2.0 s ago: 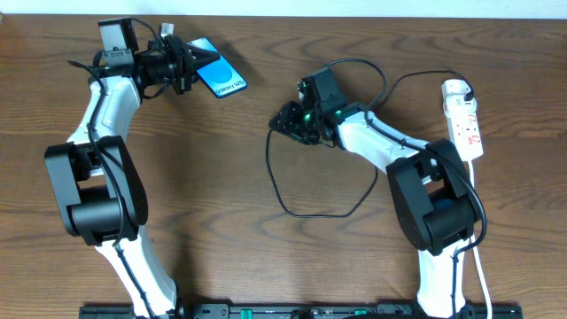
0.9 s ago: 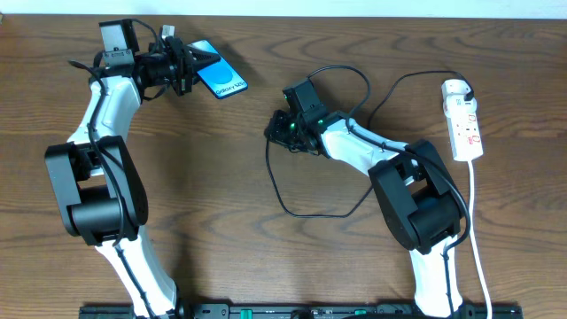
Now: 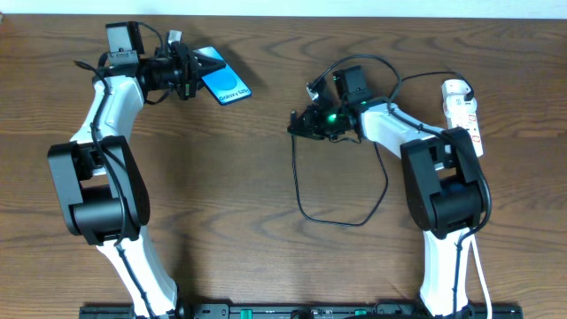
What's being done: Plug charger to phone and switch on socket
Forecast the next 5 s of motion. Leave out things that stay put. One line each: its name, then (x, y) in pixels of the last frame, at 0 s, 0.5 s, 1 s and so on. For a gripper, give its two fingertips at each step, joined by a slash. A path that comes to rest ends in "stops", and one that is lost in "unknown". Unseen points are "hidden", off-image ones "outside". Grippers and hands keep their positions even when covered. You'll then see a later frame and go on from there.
blue-screen phone: (221, 75) (228, 78) (246, 81) (254, 66) (255, 61) stops
robot's left gripper: (224, 66)/(225, 65) (235, 68)/(235, 67) (255, 70)/(255, 69) (266, 54)/(266, 54) (265, 50)/(265, 49) stops
robot's right gripper: (285, 132)/(285, 132) (279, 128)/(279, 128) (283, 136)/(283, 136) (280, 143)/(280, 143) (274, 131)/(274, 131) (265, 137)/(265, 137) (264, 132)/(264, 132) (264, 131)/(264, 131) stops

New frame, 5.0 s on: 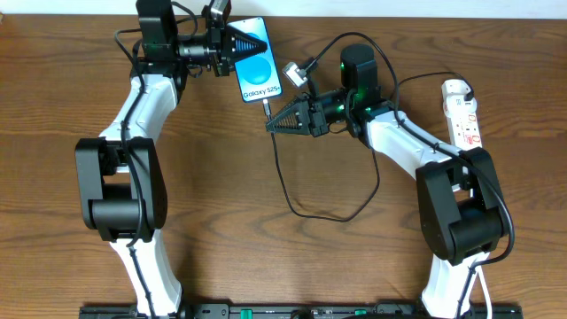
robot's right gripper: (267, 128)/(267, 128) (267, 127)/(267, 127) (267, 127)/(267, 127) (269, 125)/(269, 125) (270, 121)/(270, 121) (270, 117)/(270, 117) stops

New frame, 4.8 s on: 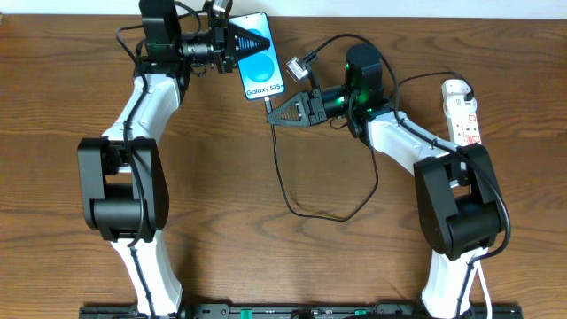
blue-screen phone: (257, 56) (255, 54) (255, 53) (256, 54) (256, 56) (255, 66) (257, 83) (262, 91) (258, 117) (252, 131) (249, 133)
black charger cable: (377, 180) (376, 180) (375, 180) (374, 181) (373, 181) (371, 184) (371, 190) (374, 192) (381, 199) (382, 204) (382, 205)
robot's left gripper: (269, 46)/(269, 45) (267, 43)/(267, 42) (267, 42)/(267, 42) (267, 42)/(267, 41) (268, 47)/(268, 47) (267, 56)/(267, 56) (267, 75)/(267, 74) (272, 79)/(272, 79) (263, 114)/(264, 113) (258, 126)/(258, 125) (253, 127)/(254, 127)
robot's right gripper: (268, 117)/(268, 117) (267, 113)/(267, 113) (267, 110)/(267, 110) (267, 109)/(267, 109) (273, 104)/(271, 105) (283, 98)/(281, 98) (296, 90)/(294, 90) (293, 91)/(294, 95) (294, 93)/(298, 99) (299, 96)/(313, 102) (292, 100)/(315, 99)

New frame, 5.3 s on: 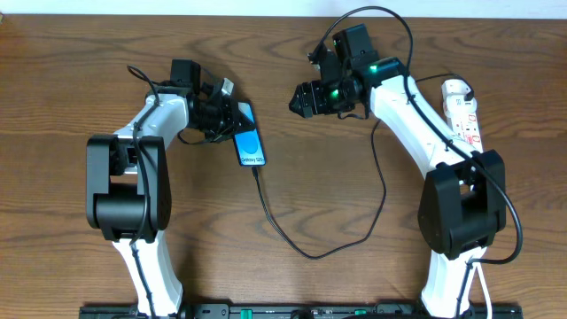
robot's left gripper: (252, 128)/(253, 127) (253, 136)/(254, 135) (251, 137)/(257, 133) (246, 138)/(254, 134) (234, 135)/(244, 131) (223, 135)/(234, 131) (198, 115)/(211, 112) (173, 87)/(200, 82) (165, 94)/(207, 84) stops
robot's right gripper: (290, 106)/(316, 104) (294, 110)/(320, 108) (293, 111)/(320, 108) (292, 111)/(321, 109) (293, 111)/(322, 109) (293, 111)/(322, 108) (305, 114)/(326, 112) (390, 87)/(390, 87) (480, 94)/(480, 94) (501, 110)/(501, 110) (486, 117)/(486, 117)

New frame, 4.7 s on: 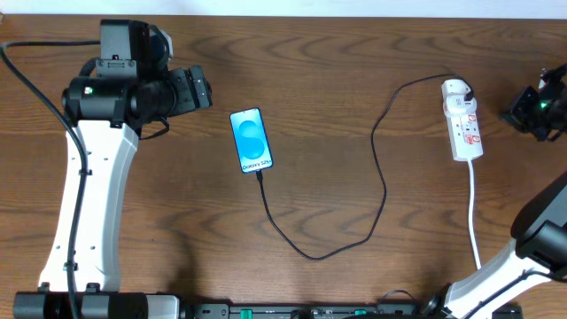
robot's right gripper: (501, 114)/(501, 114) (477, 120)/(477, 120) (477, 116)/(477, 116) (473, 118)/(473, 118) (472, 118)/(472, 118) (469, 117)/(469, 117) (468, 119)/(468, 119) (472, 118)/(472, 118) (477, 118)/(477, 118) (472, 116)/(472, 116) (471, 115)/(471, 115)

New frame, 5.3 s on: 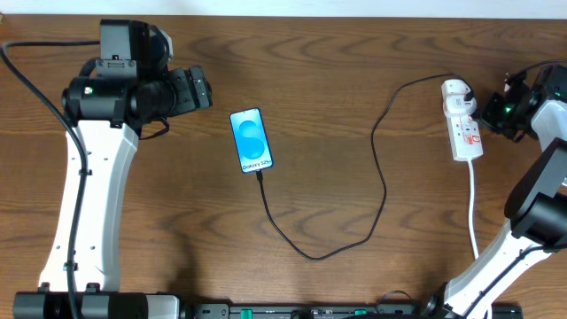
robot's right gripper: (470, 116)/(470, 116) (470, 116)/(470, 116) (469, 116)/(469, 116) (468, 116)/(468, 116) (467, 115)/(467, 115) (467, 115)/(467, 115) (466, 115)/(466, 115) (468, 114)/(468, 114) (478, 97)/(478, 97) (516, 72)/(516, 72) (469, 73)/(472, 75)

